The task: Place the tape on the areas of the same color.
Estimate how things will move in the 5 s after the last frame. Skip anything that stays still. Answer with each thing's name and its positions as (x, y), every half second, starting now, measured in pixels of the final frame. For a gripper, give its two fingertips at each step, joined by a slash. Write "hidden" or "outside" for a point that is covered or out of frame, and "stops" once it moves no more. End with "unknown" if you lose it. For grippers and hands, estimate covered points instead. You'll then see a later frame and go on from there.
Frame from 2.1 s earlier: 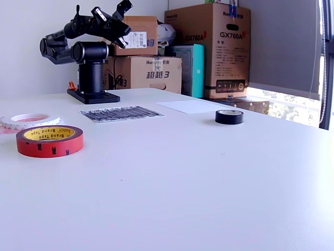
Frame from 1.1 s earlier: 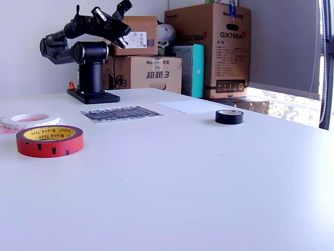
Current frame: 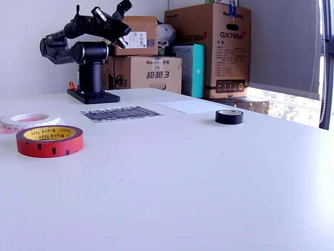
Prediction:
black robot gripper: (128, 29)/(129, 31) (128, 29)/(129, 31) (129, 21)/(131, 23) outside outside outside outside outside (167, 15)/(170, 14) (180, 43)/(183, 42) (190, 72)/(198, 71)

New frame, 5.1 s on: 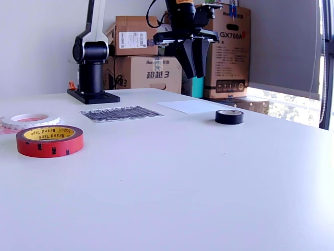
black tape roll: (229, 117) (229, 117) (229, 117) (228, 117) (226, 117) (224, 108) (193, 85) (159, 83) (139, 96) (137, 99) (132, 102)
black robot gripper: (192, 78)/(200, 77) (201, 90)/(214, 88) (210, 102)/(228, 99) (209, 110)/(225, 107) (208, 118)/(221, 115) (208, 113)/(218, 111) (178, 91)/(186, 90) (145, 88)/(152, 87) (126, 100)/(133, 100) (124, 104)/(132, 102) (120, 106)/(127, 105)

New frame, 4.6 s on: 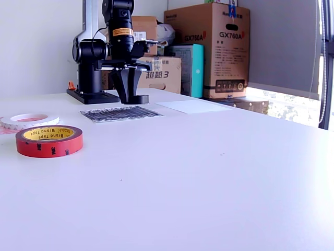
black tape roll: (137, 99) (132, 103) (126, 103) (123, 104) (122, 108) (123, 110) (126, 110) stops
black robot gripper: (124, 104)/(132, 102) (119, 106)/(127, 106) (112, 107)/(120, 106) (108, 107)/(116, 107) (107, 109)/(116, 108) (109, 108)/(121, 108) (118, 97)/(132, 97) (103, 79)/(119, 79) (59, 74)/(76, 75) (51, 79)/(68, 80) (47, 93)/(63, 94)

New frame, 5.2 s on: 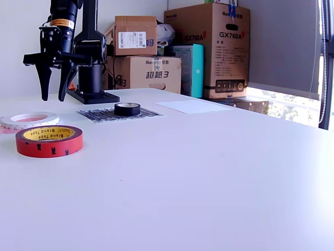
black robot gripper: (45, 100)/(61, 101) (47, 100)/(64, 100) (40, 91)/(61, 92) (38, 98)/(59, 99) (36, 106)/(57, 106) (36, 112)/(57, 113) (40, 113)/(61, 114) (39, 116)/(60, 117) (39, 116)/(60, 117) (39, 116)/(60, 117) (42, 122)/(62, 122)

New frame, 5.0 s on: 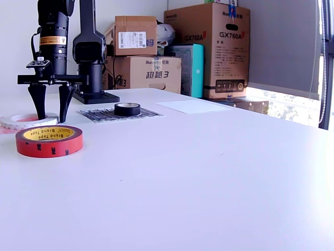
white tape roll: (30, 121) (30, 120) (26, 102) (57, 67) (120, 50) (150, 62) (179, 75) (193, 84) (194, 89) (193, 93) (194, 97)
black robot gripper: (42, 122)/(62, 122) (45, 122)/(58, 122) (41, 104)/(55, 105) (73, 71)/(88, 72) (138, 55)/(152, 55) (166, 65)/(178, 64) (194, 74)/(203, 73) (205, 83)/(213, 80) (205, 88)/(212, 85) (203, 91)/(210, 88) (204, 96)/(211, 94)

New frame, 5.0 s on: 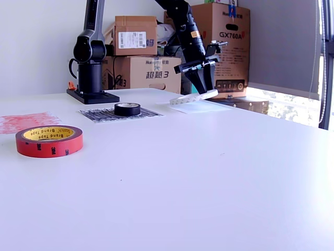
white tape roll: (194, 97) (194, 97) (191, 104) stops
black robot gripper: (204, 96)/(211, 94) (204, 96)/(211, 94) (201, 97)/(209, 94) (207, 86)/(216, 83) (199, 56)/(212, 53) (103, 59)/(122, 57) (13, 63)/(26, 60) (4, 54)/(9, 52) (0, 63)/(3, 62) (1, 91)/(10, 90) (3, 117)/(15, 116)

